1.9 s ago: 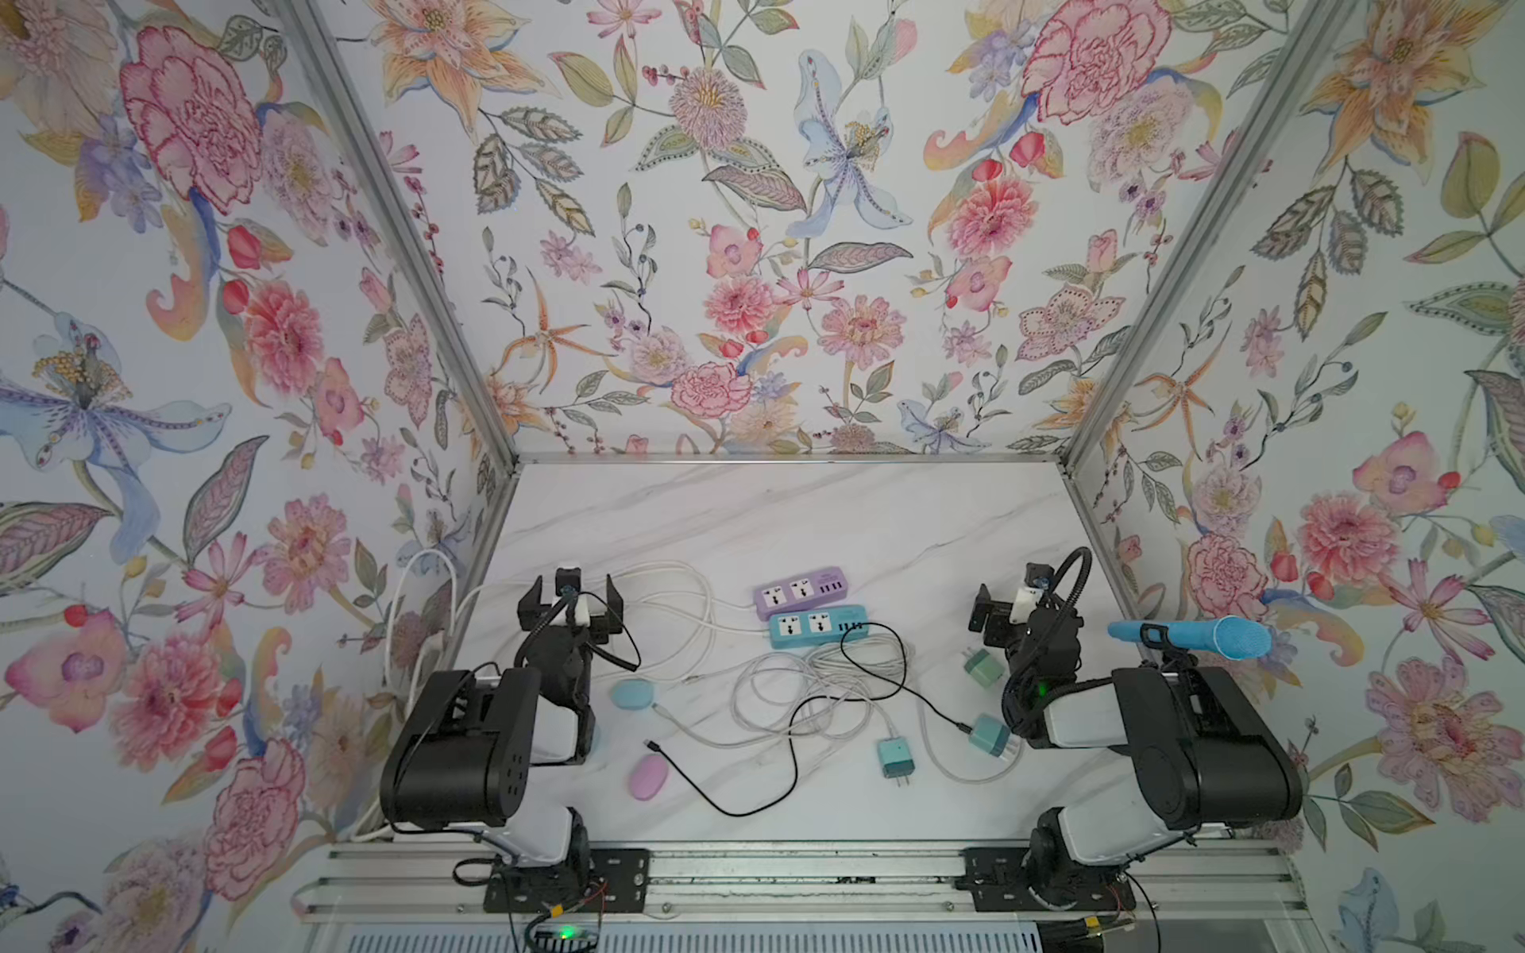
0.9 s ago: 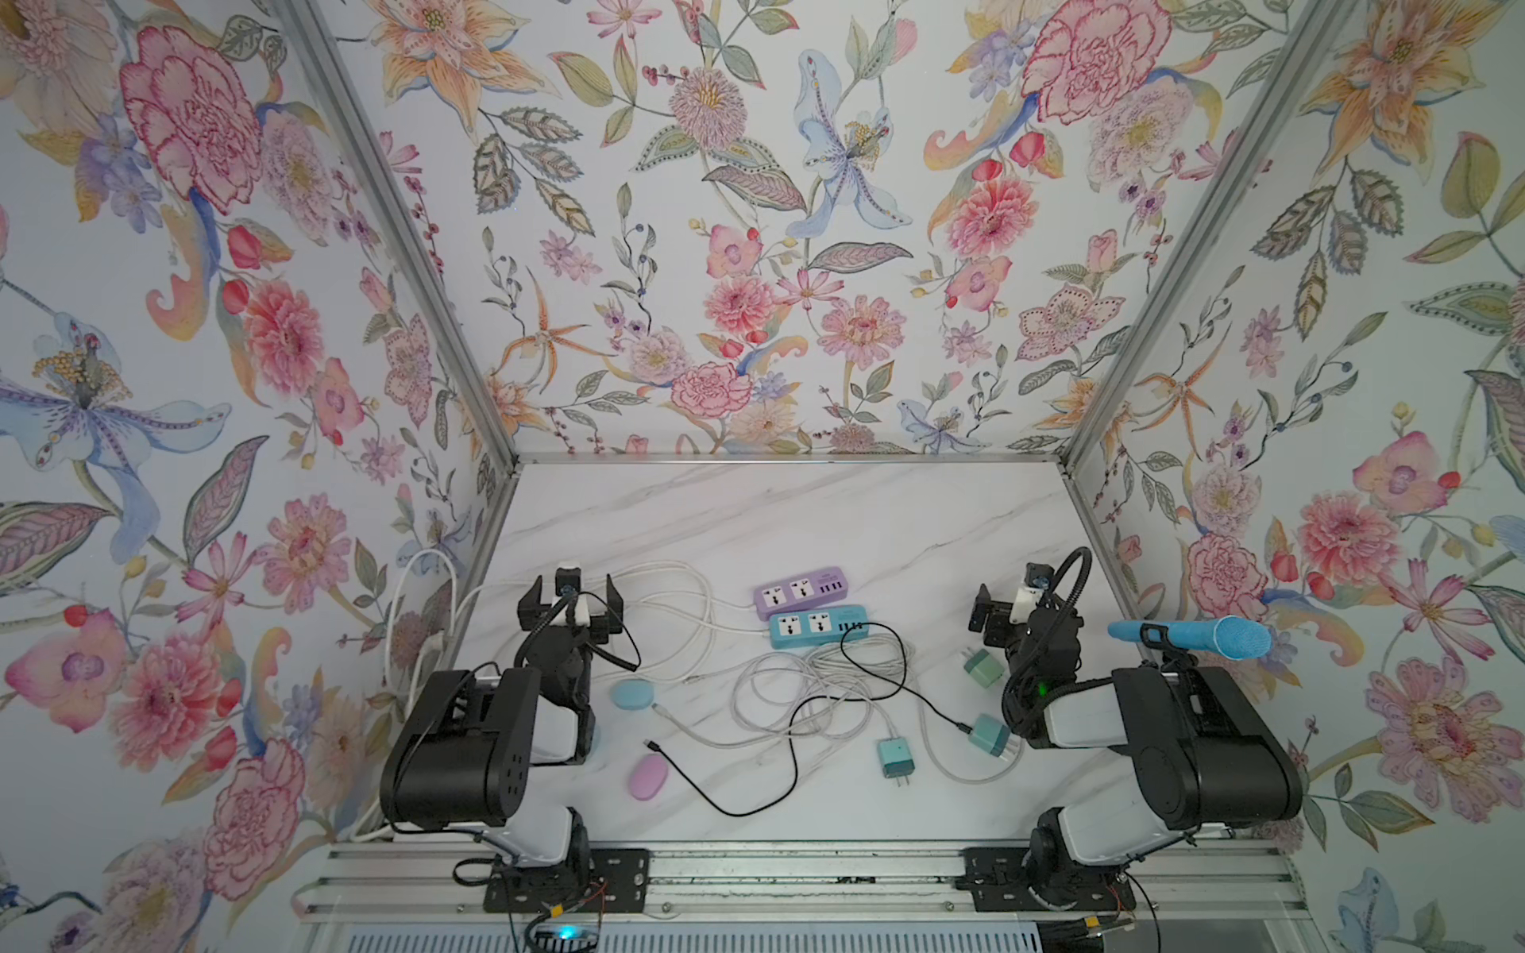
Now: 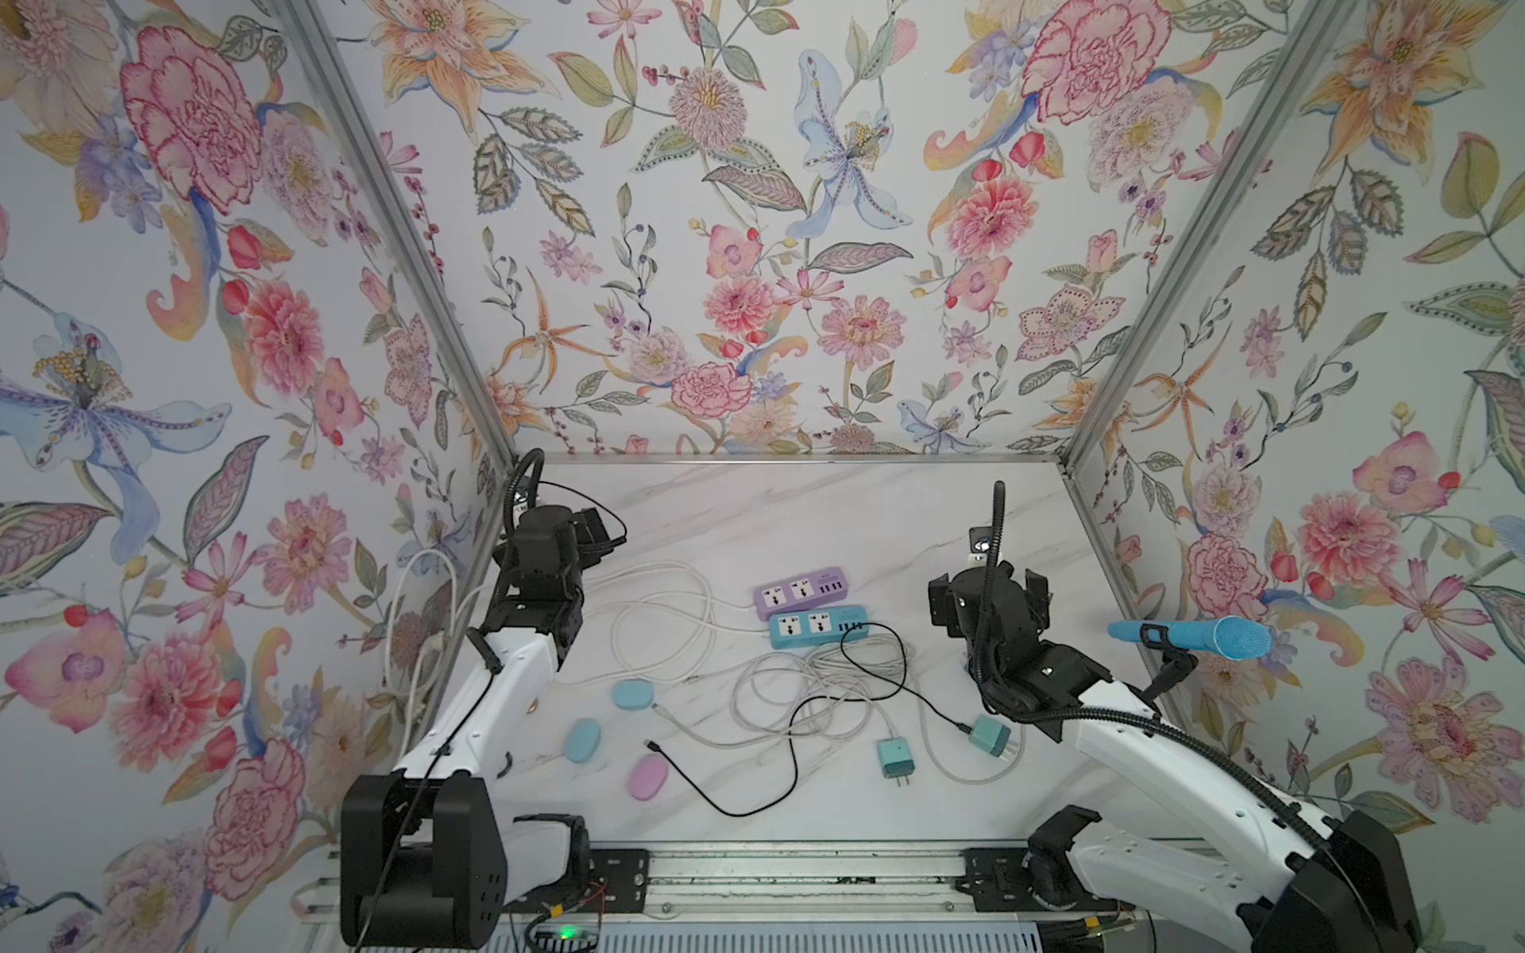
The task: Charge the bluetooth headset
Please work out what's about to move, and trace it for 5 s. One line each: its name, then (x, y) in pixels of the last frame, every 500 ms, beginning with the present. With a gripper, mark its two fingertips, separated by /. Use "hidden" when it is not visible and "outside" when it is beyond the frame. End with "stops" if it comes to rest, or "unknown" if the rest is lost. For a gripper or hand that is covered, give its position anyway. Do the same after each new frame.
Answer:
teal charger with white cable: (896, 758) (896, 758) (896, 758) (896, 758) (896, 758) (896, 758) (896, 758) (893, 739) (879, 648) (882, 555) (870, 533)
white charging cable: (805, 698) (805, 698) (805, 698) (805, 698) (805, 698) (805, 698) (805, 698) (804, 696) (798, 683) (793, 663) (791, 657)
robot's left gripper: (525, 538)/(585, 513) (672, 503)/(737, 502) (802, 536)/(864, 553) (837, 563)/(895, 581) (847, 566)/(904, 584) (815, 567)/(871, 577) (789, 572)/(845, 578) (774, 574)/(830, 579) (761, 569)/(819, 572) (785, 544)/(843, 553) (835, 549)/(892, 568)
robot's right gripper: (949, 578)/(1019, 575) (946, 628)/(1013, 619) (945, 650)/(1010, 650) (953, 684)/(1013, 694) (955, 677)/(1009, 690) (903, 725)/(947, 717) (882, 748)/(924, 733) (877, 751)/(900, 742) (859, 688)/(878, 681) (870, 535)/(885, 541) (857, 512)/(870, 519)

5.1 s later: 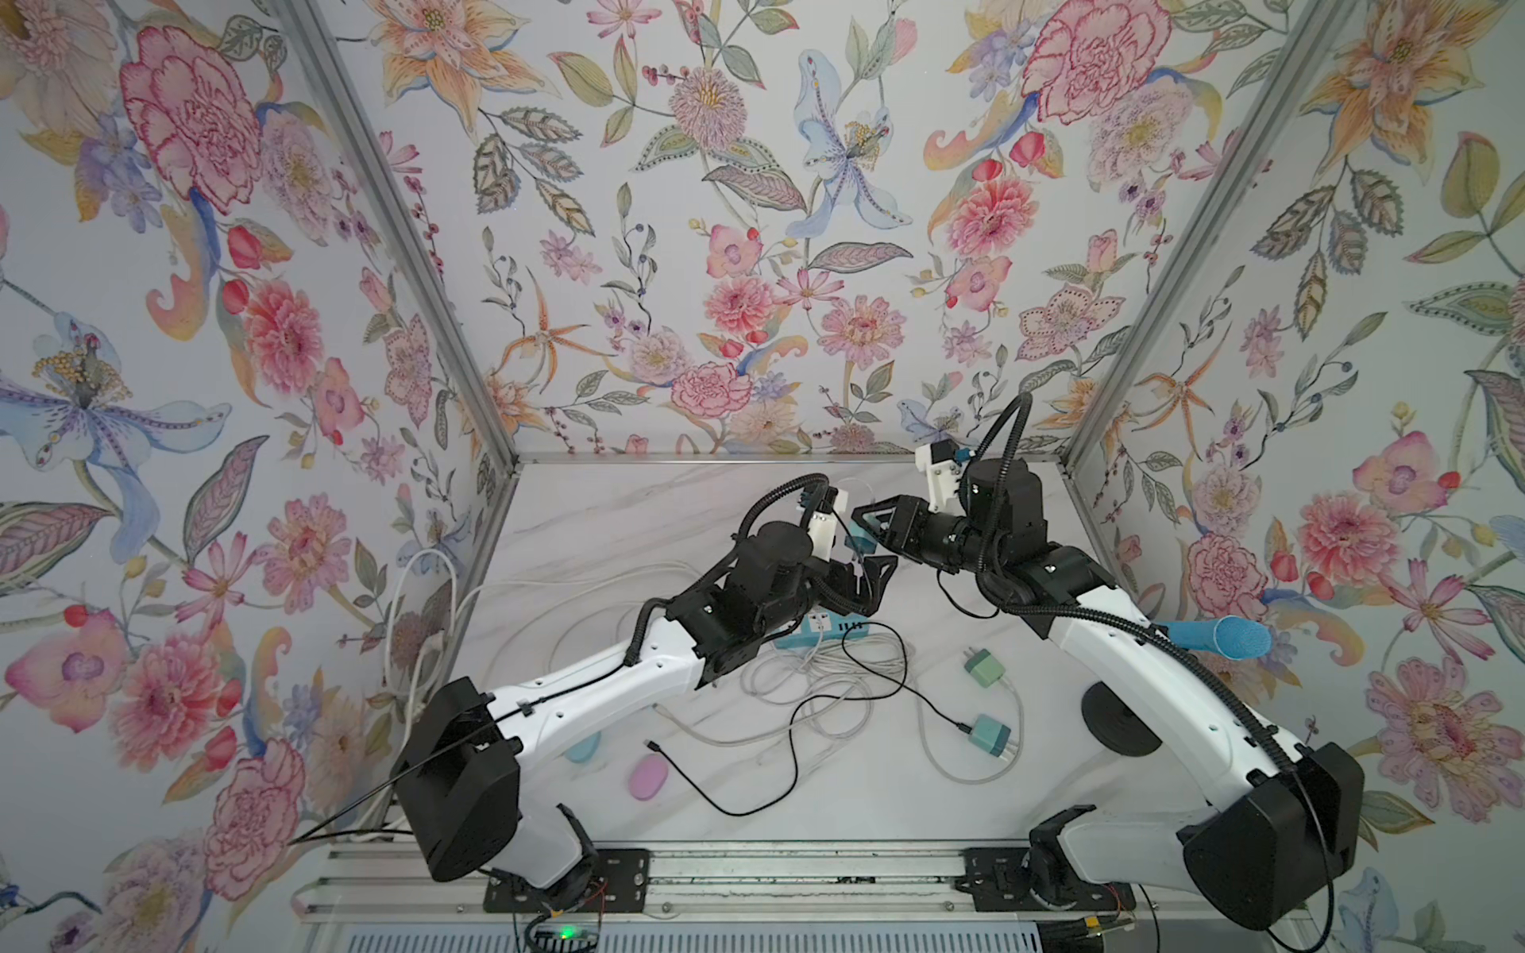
teal charger with white cable: (867, 529) (870, 524) (874, 522) (879, 536) (876, 542) (872, 545) (847, 565) (818, 585) (804, 579) stops
robot's left gripper: (836, 540)/(894, 559) (855, 533)/(876, 540) (865, 528)/(880, 533) (862, 531)/(876, 542) (864, 539)/(877, 553) (861, 537)/(883, 561) (794, 541)/(846, 571) (721, 526)/(781, 538) (707, 557)/(765, 563) stops
robot's right gripper: (855, 513)/(867, 520) (857, 514)/(868, 521) (862, 509)/(872, 517) (859, 530)/(872, 538) (862, 539)/(874, 545) (861, 539)/(870, 542) (837, 561)/(853, 559) (805, 580)/(821, 575) (792, 566)/(808, 560) (791, 568)/(807, 563) (788, 578)/(804, 573)

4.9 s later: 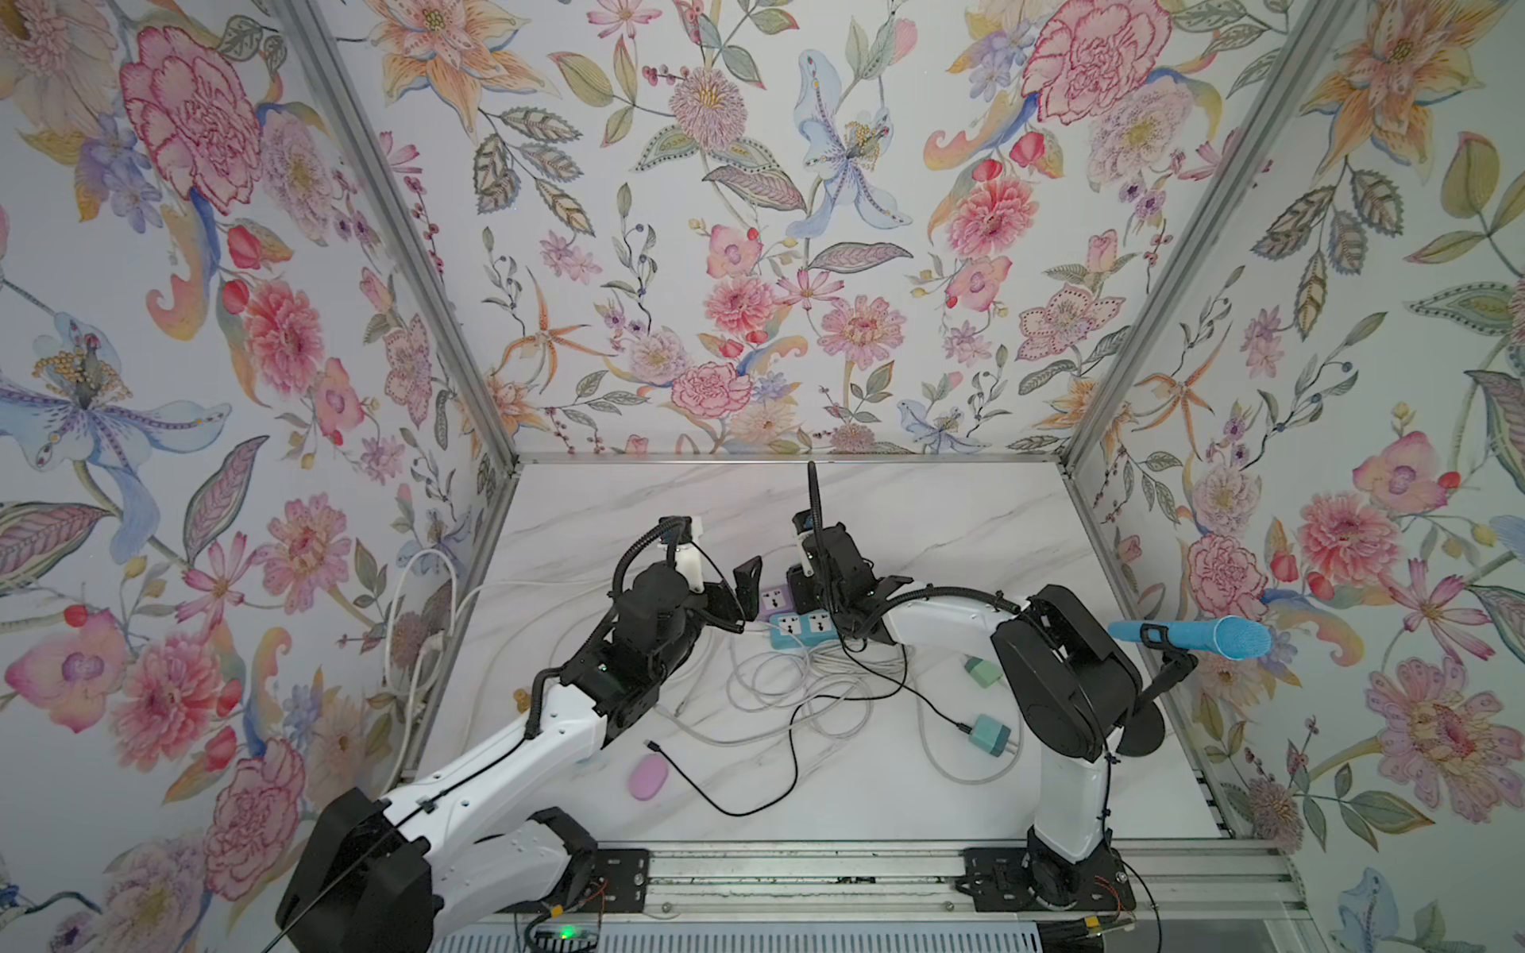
teal charger with black cable: (989, 734) (989, 734) (989, 734) (989, 734) (989, 734) (989, 734) (989, 734) (989, 734) (989, 734) (991, 734) (947, 696)
robot's left gripper: (699, 556)/(757, 559) (701, 561)/(758, 563) (707, 558)/(764, 561) (704, 557)/(761, 559) (681, 563)/(740, 563) (662, 571)/(723, 568) (689, 546)/(748, 551) (714, 554)/(768, 565) (713, 553)/(766, 563) (725, 551)/(773, 561) (731, 543)/(774, 553)
robot's right gripper: (789, 575)/(805, 569) (790, 582)/(806, 577) (788, 582)/(805, 578) (790, 593)/(817, 587) (798, 584)/(834, 577) (833, 625)/(874, 617) (909, 647)/(958, 654) (957, 669)/(1009, 683) (913, 695)/(957, 699) (920, 682)/(935, 681) (925, 641)/(926, 641)

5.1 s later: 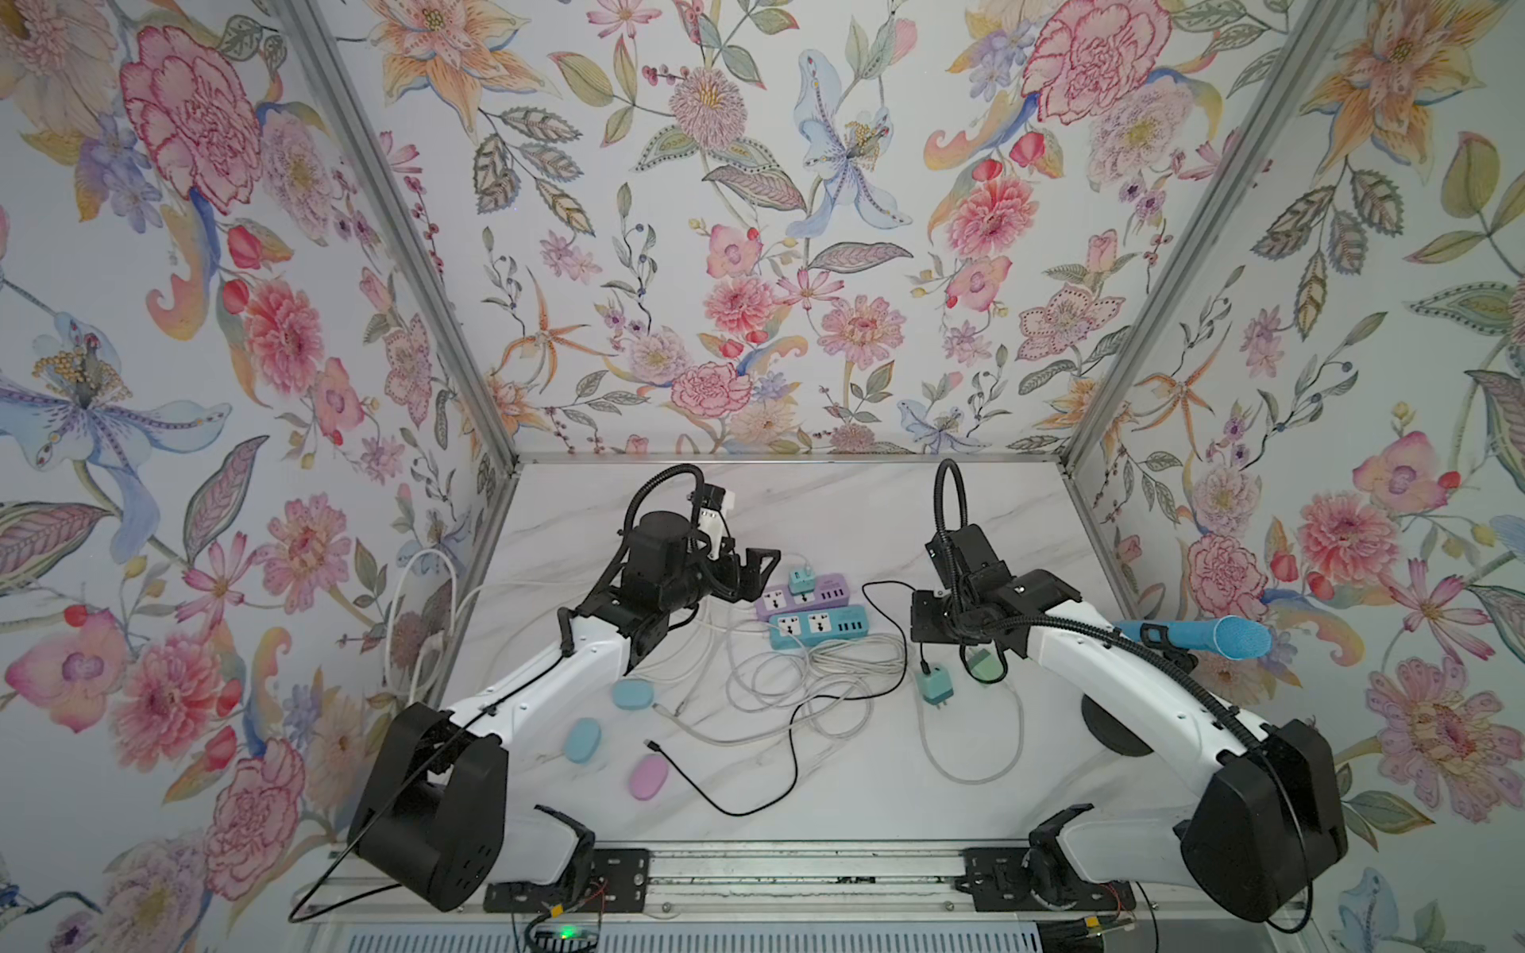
teal charger with black cable: (937, 686) (928, 674) (927, 672) (900, 631) (892, 601) (901, 587) (863, 575) (813, 564) stops
black charging cable: (813, 703) (809, 703) (808, 703) (806, 692) (805, 676) (803, 659) (790, 649) (773, 640) stops
robot's left gripper: (735, 543)/(777, 554) (756, 535)/(800, 564) (753, 545)/(797, 574) (750, 551)/(792, 575) (772, 554)/(817, 584) (779, 542)/(823, 575) (784, 546)/(827, 581) (759, 534)/(808, 575) (776, 527)/(814, 566) (794, 544)/(822, 576) (806, 555)/(817, 567)
robot's right gripper: (923, 620)/(923, 620) (894, 553)/(901, 554) (868, 619)/(905, 612) (885, 595)/(885, 595) (869, 515)/(869, 515) (903, 514)/(903, 514) (848, 534)/(849, 534) (819, 485)/(819, 485) (811, 491)/(811, 491) (807, 480)/(807, 480) (806, 479)/(806, 479)

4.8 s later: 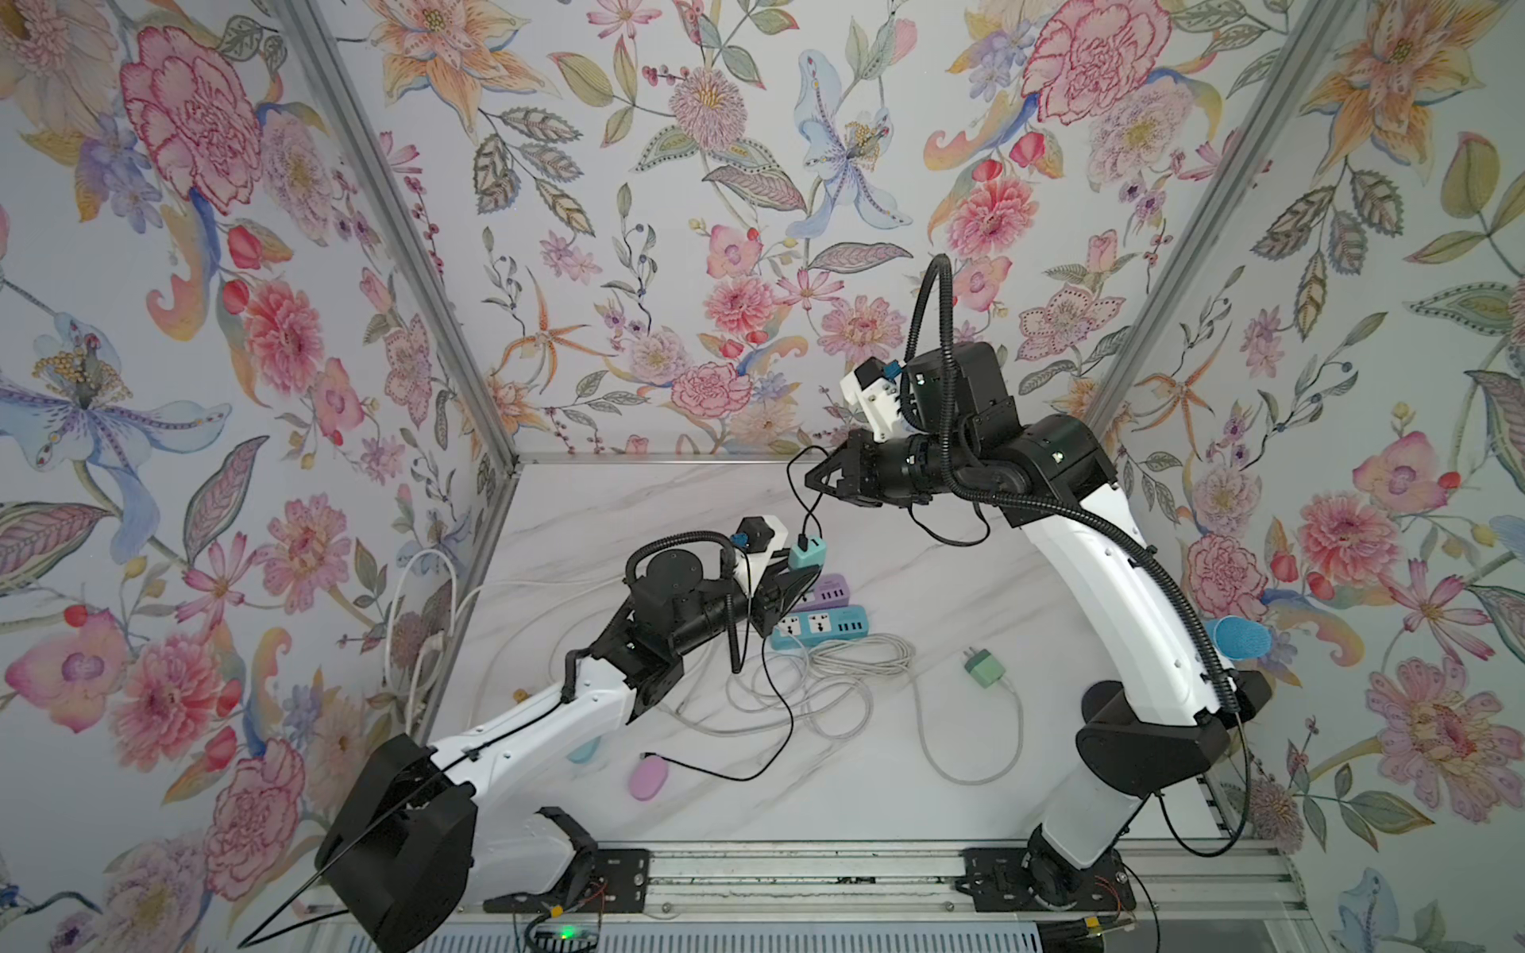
teal charger with black cable: (808, 555) (805, 558) (804, 558) (804, 558) (804, 558) (803, 558) (837, 596) (819, 605) stops
black charging cable: (767, 636) (768, 642) (781, 660) (786, 667) (786, 667) (786, 667) (790, 679) stops
robot's left gripper: (805, 554)/(817, 569) (803, 554)/(814, 566) (802, 552)/(813, 564) (804, 550)/(815, 562) (804, 550)/(815, 563) (802, 551)/(813, 563) (764, 529)/(800, 557) (738, 529)/(779, 554) (716, 539)/(759, 560) stops
robot's right gripper: (806, 480)/(806, 480) (799, 505)/(804, 505) (771, 534)/(807, 527) (798, 562)/(840, 549) (789, 556)/(830, 544) (790, 548)/(811, 541) (834, 587)/(855, 583) (809, 595)/(829, 593) stops

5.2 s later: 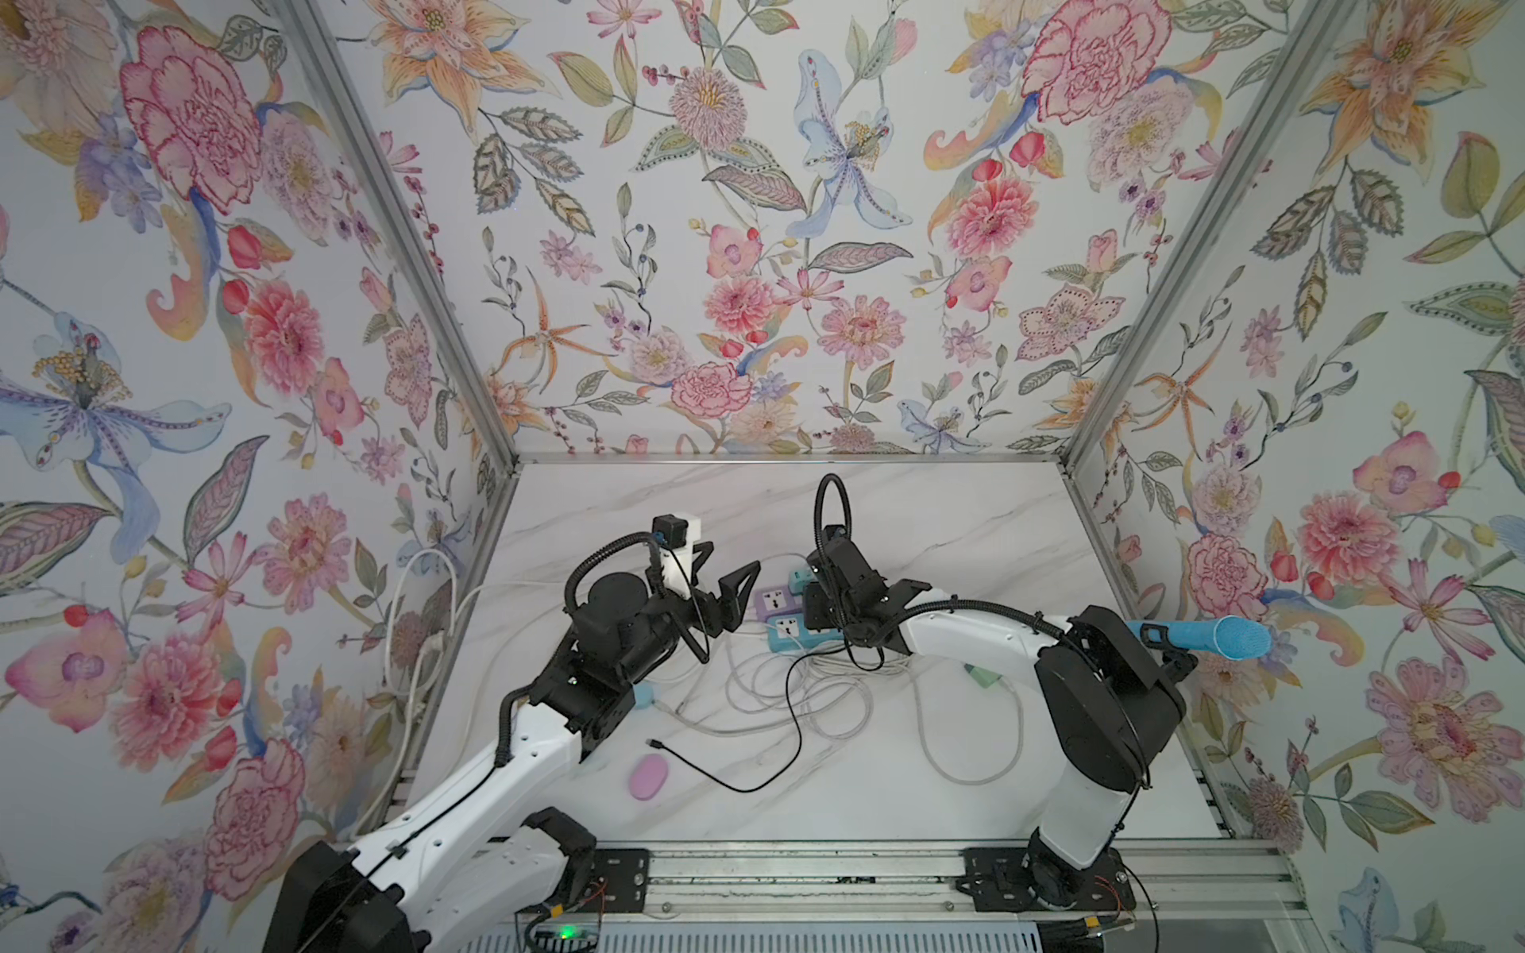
light green charger: (984, 667) hidden hidden hidden hidden hidden hidden hidden hidden hidden (920, 648)
robot's left gripper: (713, 547)/(756, 564) (714, 548)/(757, 565) (715, 549)/(758, 566) (716, 549)/(759, 567) (716, 549)/(759, 567) (713, 546)/(756, 564) (724, 525)/(767, 545) (738, 529)/(776, 550) (742, 529)/(779, 550) stops
robot's right gripper: (807, 599)/(826, 598) (804, 602)/(823, 600) (802, 609)/(822, 608) (802, 611)/(821, 610) (801, 626)/(831, 624) (827, 621)/(864, 621) (959, 669)/(1006, 688) (970, 674)/(1018, 699) (933, 646)/(975, 660) (899, 635)/(943, 642) (943, 655)/(965, 661)

